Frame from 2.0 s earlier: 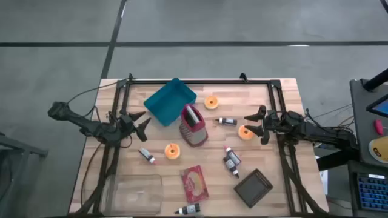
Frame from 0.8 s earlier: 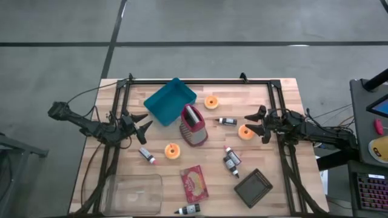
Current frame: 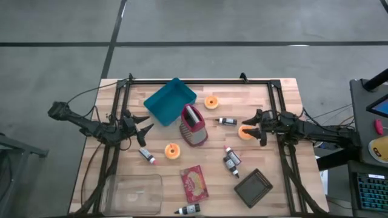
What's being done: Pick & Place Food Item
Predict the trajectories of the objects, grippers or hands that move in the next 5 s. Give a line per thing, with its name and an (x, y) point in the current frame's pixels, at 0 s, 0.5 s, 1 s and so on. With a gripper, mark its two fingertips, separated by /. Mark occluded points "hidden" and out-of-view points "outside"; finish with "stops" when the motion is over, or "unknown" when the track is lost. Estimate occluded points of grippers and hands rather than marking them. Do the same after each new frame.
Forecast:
black-capped food coloring bottle: (227, 122) (227, 122) (227, 122) (227, 122) (227, 122) (227, 122) (226, 121) (226, 115) (226, 104) (219, 117) (212, 135)
robot's left gripper: (150, 117)/(154, 124) (152, 121)/(156, 130) (153, 122)/(156, 132) (153, 123)/(156, 133) (154, 123)/(157, 134) (154, 123)/(157, 134) (154, 123)/(157, 134) (154, 123)/(157, 133) (154, 123)/(156, 134) (155, 131)/(154, 143) (165, 138)/(162, 151)
robot's right gripper: (242, 130)/(241, 124) (238, 137)/(238, 127) (232, 130)/(234, 119) (226, 131)/(228, 119) (227, 129)/(229, 118) (227, 131)/(229, 121) (228, 127)/(228, 125) (226, 121)/(227, 119) (227, 106)/(228, 104) (220, 123)/(220, 120) (215, 149)/(215, 145)

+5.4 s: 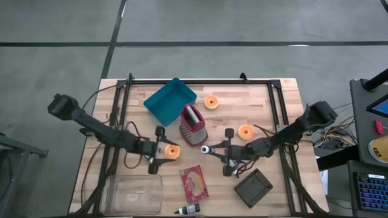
black-capped food coloring bottle: (207, 150) (201, 154) (201, 154) (198, 151) (197, 150) (196, 150) (196, 150) (196, 150) (196, 151) (194, 153) (193, 156)
robot's left gripper: (179, 146)/(176, 160) (191, 147)/(190, 162) (192, 144)/(191, 158) (193, 144)/(192, 158) (194, 142)/(193, 156) (206, 145)/(204, 159) (201, 143)/(200, 157) (200, 148)/(200, 154) (200, 149)/(200, 155) (200, 151)/(200, 156) (199, 153)/(198, 158)
robot's right gripper: (206, 151)/(206, 148) (200, 155)/(201, 152) (200, 154)/(200, 151) (197, 151)/(197, 148) (196, 151)/(196, 148) (195, 152)/(195, 148) (195, 152)/(195, 149) (195, 152)/(195, 149) (195, 153)/(195, 150) (195, 158)/(195, 144) (199, 165)/(198, 151)

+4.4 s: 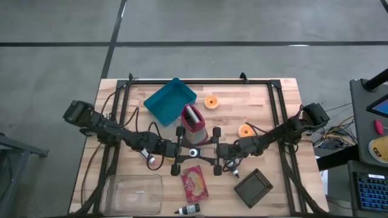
black-capped food coloring bottle: (195, 153) (193, 155) (179, 158) (161, 163) (149, 174) (143, 186) (140, 192) (144, 198) stops
robot's left gripper: (200, 151)/(200, 156) (200, 152)/(199, 157) (186, 156)/(185, 160) (163, 162)/(163, 167) (151, 175)/(150, 179) (143, 188)/(142, 192) (139, 191)/(139, 195) (141, 189)/(139, 199) (143, 189)/(140, 201) (145, 156)/(144, 168) (146, 146)/(144, 157)
robot's right gripper: (195, 156)/(195, 145) (197, 164)/(197, 150) (207, 175)/(205, 162) (220, 170)/(220, 156) (228, 168)/(230, 155) stops

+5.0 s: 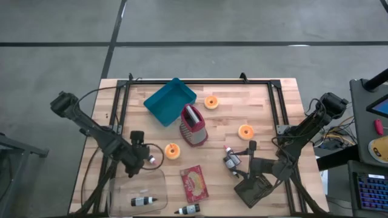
pink-capped food coloring bottle: (147, 156) (147, 156) (147, 156) (147, 156) (148, 156) (152, 153) (156, 149) (157, 148) (150, 161) (148, 179) (145, 188)
robot's left gripper: (146, 146)/(144, 157) (147, 148)/(144, 158) (146, 148)/(144, 159) (145, 151)/(143, 161) (145, 155)/(144, 158) (146, 152)/(146, 155) (156, 145)/(156, 149) (159, 144)/(159, 148) (155, 158)/(154, 162) (149, 179)/(148, 182) (145, 188)/(144, 192)
robot's right gripper: (229, 168)/(230, 155) (229, 168)/(230, 155) (229, 168)/(230, 155) (229, 168)/(230, 155) (229, 168)/(230, 155) (229, 167)/(230, 156) (229, 167)/(230, 156) (228, 171)/(228, 160) (212, 177)/(210, 166) (214, 176)/(212, 164) (215, 174)/(214, 162)

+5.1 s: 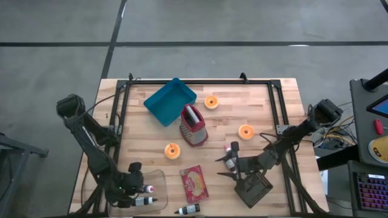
robot's left gripper: (145, 188)/(144, 192) (139, 188)/(138, 191) (134, 189)/(133, 194) (134, 186)/(133, 193) (135, 187)/(134, 196) (154, 178)/(151, 188) (161, 154)/(161, 164) (159, 154)/(158, 164) (159, 151)/(158, 161) stops
robot's right gripper: (217, 173)/(215, 161) (221, 170)/(220, 158) (221, 170)/(220, 158) (221, 170)/(220, 159) (221, 170)/(220, 159) (221, 169)/(220, 158) (224, 160)/(226, 151) (227, 161)/(229, 148) (231, 159)/(235, 146) (232, 162)/(236, 150) (234, 162)/(238, 151)

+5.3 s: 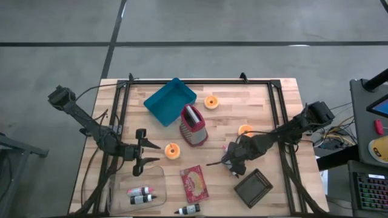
pink-capped food coloring bottle: (232, 154) (230, 153) (229, 152) (220, 147) (207, 148) (192, 153) (185, 155) stops
robot's left gripper: (160, 149)/(160, 159) (160, 149)/(160, 160) (160, 149)/(160, 160) (161, 149)/(160, 160) (161, 149)/(160, 160) (167, 148)/(165, 160) (179, 149)/(177, 163) (184, 147)/(182, 161) (188, 149)/(186, 163) (188, 153)/(187, 159) (188, 153)/(187, 159)
robot's right gripper: (234, 162)/(238, 152) (234, 159)/(234, 157) (231, 155)/(232, 153) (221, 149)/(222, 146) (205, 151)/(206, 148) (190, 155)/(190, 152) (184, 156)/(184, 153) stops

